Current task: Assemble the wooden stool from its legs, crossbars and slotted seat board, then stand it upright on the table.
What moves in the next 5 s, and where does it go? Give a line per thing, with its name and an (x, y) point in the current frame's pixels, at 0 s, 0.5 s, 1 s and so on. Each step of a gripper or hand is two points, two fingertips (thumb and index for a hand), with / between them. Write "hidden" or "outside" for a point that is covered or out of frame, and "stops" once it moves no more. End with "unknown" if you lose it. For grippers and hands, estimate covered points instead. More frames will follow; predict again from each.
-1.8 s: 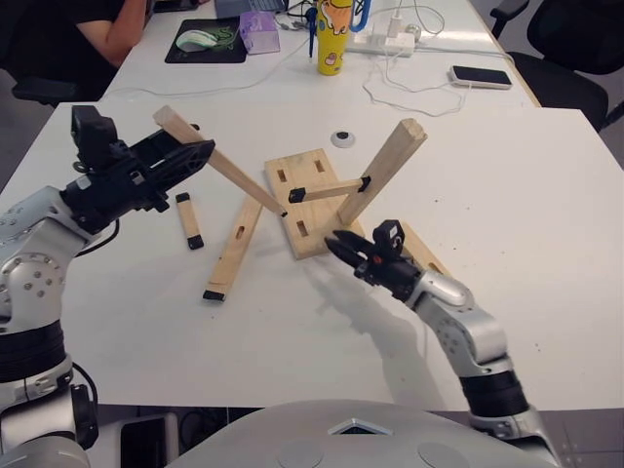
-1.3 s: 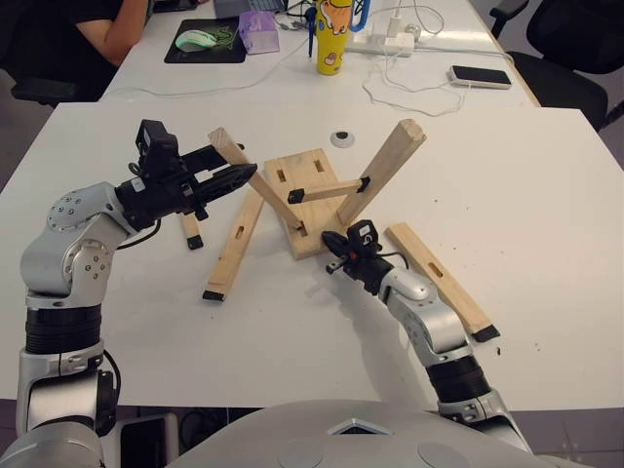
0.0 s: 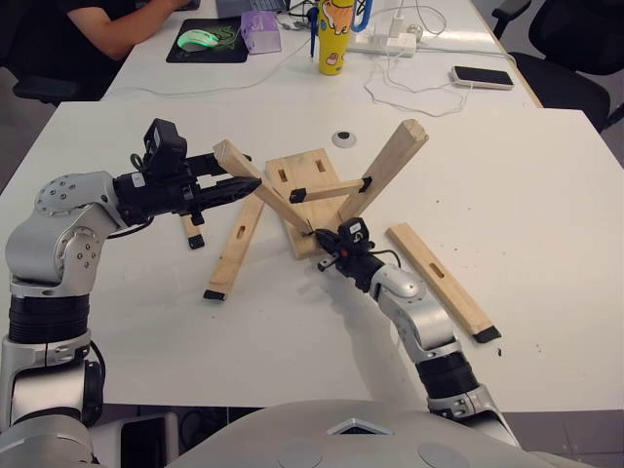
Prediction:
slotted wooden seat board: (312, 202) (313, 202) (319, 200) (322, 199) (325, 202) (331, 205) (331, 205) (332, 205) stops
long wooden leg: (382, 172) (383, 171) (389, 166) (391, 168) (390, 170) (395, 175) (395, 175) (397, 176) (405, 181) stops
long wooden leg: (261, 186) (266, 186) (276, 188) (290, 187) (293, 188) (296, 191) (296, 190) (298, 190) (304, 193) stops
short wooden crossbar with black ends: (330, 190) (331, 190) (338, 186) (340, 186) (341, 187) (344, 192) (344, 192) (346, 193) (353, 196) stops
left gripper: (261, 181)/(251, 159) (270, 183)/(259, 158) (280, 185)/(269, 160) (300, 184)/(288, 160) (302, 183)/(290, 160) (304, 189)/(294, 164) (304, 188)/(294, 163) (305, 187)/(297, 164) (312, 190)/(303, 165) stops
right gripper: (315, 232)/(317, 229) (311, 233)/(313, 230) (335, 227)/(338, 224) (326, 232)/(328, 229) (325, 236)/(327, 234) (322, 239)/(324, 236) (334, 114)/(339, 111) (309, 175)/(313, 174) (319, 172)/(323, 169) (338, 220)/(341, 218) (342, 230)/(345, 228)
human hand: outside outside (195, 1)/(208, 0) (199, 1)/(213, 0) (206, 2)/(220, 1) stops

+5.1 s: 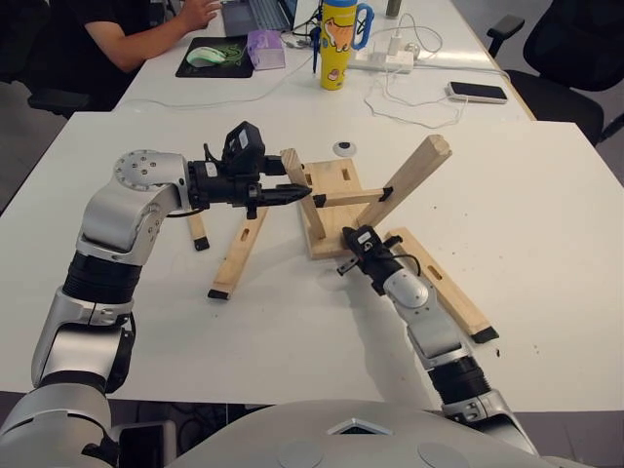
slotted wooden seat board: (336, 208) (331, 207) (331, 207) (330, 207) (328, 206) (328, 204) (332, 200) (336, 196) (339, 194) stops
long wooden leg: (405, 181) (398, 177) (398, 177) (395, 177) (395, 176) (398, 175) (398, 178) (398, 180) (403, 175) (408, 170) (409, 168)
long wooden leg: (303, 193) (297, 190) (297, 190) (297, 190) (295, 190) (295, 187) (293, 179) (291, 172) (297, 169) (303, 167) (305, 167)
short wooden crossbar with black ends: (352, 197) (346, 194) (346, 194) (346, 194) (344, 194) (345, 192) (344, 189) (342, 187) (348, 183) (353, 179) (354, 178)
left gripper: (312, 190)/(304, 166) (304, 190)/(283, 164) outside outside (303, 59)/(298, 56) (324, 82)/(319, 79) (281, 100)/(277, 98) (239, 118)/(235, 118) (243, 132)/(239, 132) (248, 146)/(244, 146) (258, 146)/(254, 146)
right gripper: (342, 229)/(345, 227) (337, 228)/(340, 226) (337, 228)/(340, 226) (334, 227)/(337, 225) (331, 224)/(333, 222) (328, 226)/(331, 224) (316, 240)/(319, 238) (304, 254)/(306, 252) (352, 230)/(354, 227) (399, 205)/(403, 203) (417, 181)/(421, 179)
human hand: (208, 4)/(222, 5) (198, 2)/(212, 2) (201, 3)/(215, 4) (199, 4)/(213, 5) (196, 3)/(210, 4) (192, 1)/(206, 2) outside outside outside outside outside

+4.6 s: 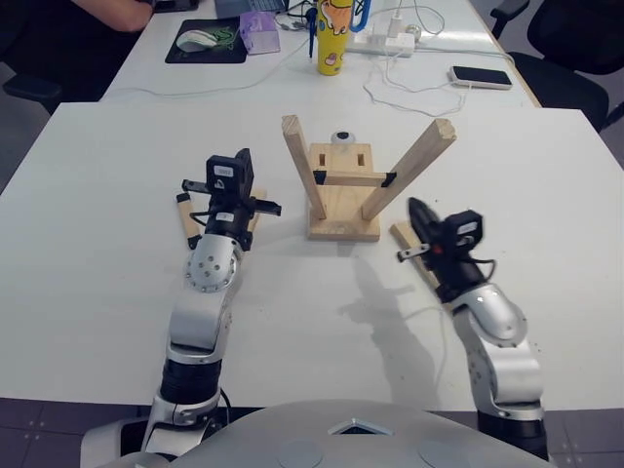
slotted wooden seat board: (342, 191) (343, 191) (344, 191) (344, 191) (342, 191) (336, 193) (322, 198) (317, 206) (330, 227) (339, 246) (341, 242)
long wooden leg: (409, 169) (409, 168) (409, 167) (409, 167) (408, 166) (399, 169) (370, 180) (325, 196) (292, 207) (276, 213) (277, 202)
long wooden leg: (304, 167) (305, 167) (306, 167) (306, 167) (305, 168) (297, 169) (270, 166) (251, 153) (277, 146) (304, 145) (314, 140)
short wooden crossbar with black ends: (354, 178) (354, 178) (355, 178) (355, 178) (354, 179) (345, 181) (319, 184) (288, 183) (288, 183) (297, 183) (302, 177)
long wooden leg: (235, 246) (235, 246) (235, 246) (235, 246) (235, 246) (235, 246) (234, 245) (232, 244) (226, 242) stops
long wooden leg: (441, 281) (440, 281) (440, 281) (440, 281) (440, 281) (440, 281) (440, 281) hidden hidden (480, 325) (480, 325)
left gripper: (249, 149)/(245, 149) (261, 145)/(257, 145) (273, 141)/(269, 140) (280, 129)/(276, 128) (263, 121)/(259, 120) (251, 180)/(248, 178) (263, 239)/(261, 236) (275, 245)/(273, 241) (257, 234)/(255, 230) (260, 242)/(259, 238) (301, 265)/(300, 261)
right gripper: (409, 200)/(412, 198) (419, 176)/(423, 174) (430, 153)/(434, 151) (444, 124)/(448, 122) (449, 116)/(454, 114) (415, 163)/(419, 160) (370, 190)/(373, 187) (332, 200)/(333, 197) (332, 194)/(334, 190) (364, 185)/(366, 182) (386, 196)/(387, 193)

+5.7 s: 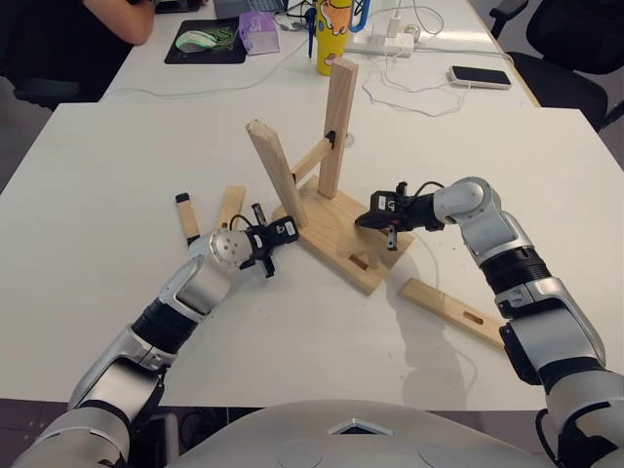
slotted wooden seat board: (342, 234) (344, 234) (341, 236) (329, 250) stops
long wooden leg: (277, 172) (279, 169) (277, 166) (283, 154) stops
long wooden leg: (336, 127) (343, 127) (347, 129) (377, 150) stops
short wooden crossbar with black ends: (312, 159) (316, 158) (317, 157) (331, 164) stops
long wooden leg: (480, 325) (480, 325) (480, 325) (480, 325) (480, 325) (480, 325) (480, 325) (480, 321) (438, 265) (433, 237) (433, 233)
left gripper: (298, 235)/(297, 231) (293, 224)/(292, 220) (298, 231)/(297, 227) (295, 224)/(294, 220) (281, 223)/(279, 219) (269, 225)/(266, 221) (261, 226)/(258, 222) (261, 225)/(258, 221) (232, 200)/(229, 198) (209, 177)/(203, 175) (194, 191)/(176, 189)
right gripper: (355, 223)/(356, 220) (370, 192)/(371, 189) (393, 234)/(394, 231) (366, 256)/(367, 254) (395, 243)/(396, 238) (439, 287)/(442, 263) (466, 323)/(469, 289) (449, 316)/(456, 289) (409, 253)/(431, 240) (411, 223)/(436, 217) (428, 187)/(460, 184)

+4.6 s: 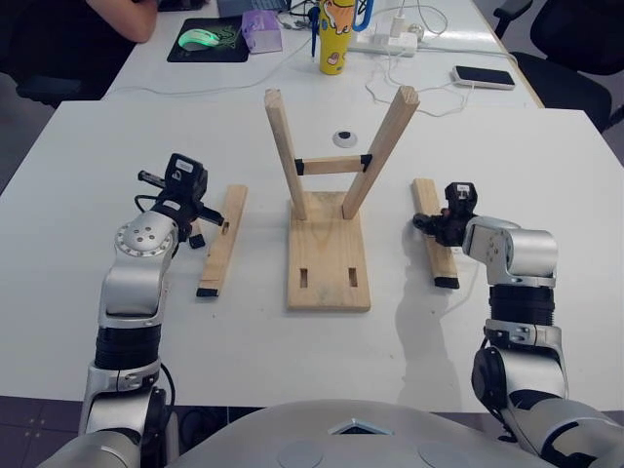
short wooden crossbar with black ends: (189, 221) (189, 221) (190, 221) (190, 218) (185, 207) (179, 183) (238, 217) (286, 228) (298, 230) (299, 229) (374, 224)
left gripper: (205, 173)/(199, 171) (191, 195)/(170, 194) (190, 212)/(161, 211) (199, 216)/(175, 215) (190, 208)/(175, 208) (189, 184)/(169, 181) (248, 221)/(231, 212) (294, 234)/(281, 221) (306, 237)/(294, 223) (308, 236)/(293, 221) (296, 225)/(265, 204)
right gripper: (414, 219)/(439, 214) (431, 179)/(465, 177) (438, 156)/(477, 155) (445, 143)/(485, 143) (471, 99)/(514, 105) (405, 92)/(435, 99) (326, 192)/(339, 188) (313, 197)/(317, 191) (312, 198)/(321, 193) (312, 196)/(325, 193) (391, 191)/(403, 187)

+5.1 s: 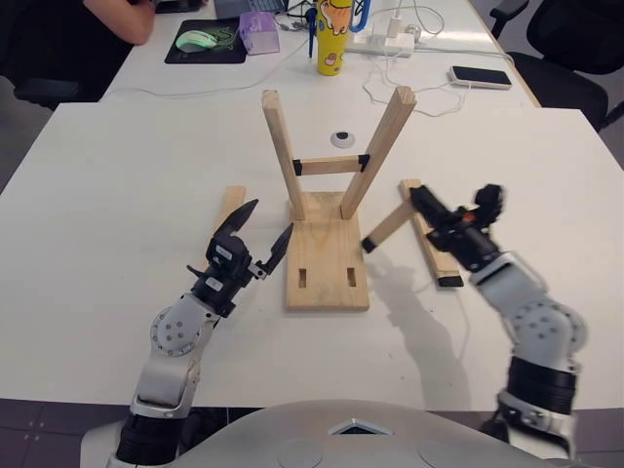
short wooden crossbar with black ends: (393, 222) (459, 178) (455, 198) (452, 200) (443, 203) (440, 204) (442, 209) (441, 213) (440, 213) (441, 206) (445, 204)
right gripper: (410, 190)/(423, 185) (480, 145)/(494, 141) (474, 168)/(488, 164) (467, 170)/(480, 166) (451, 172)/(464, 168) (442, 175)/(455, 170) (444, 182)/(457, 177) (443, 188)/(456, 183) (441, 186)/(455, 180) (440, 173)/(457, 166) (456, 68)/(471, 64)
human hand: outside outside outside outside outside outside (198, 3)/(209, 5) (199, 9)/(211, 12) (200, 13)/(212, 17) (197, 5)/(208, 7) outside

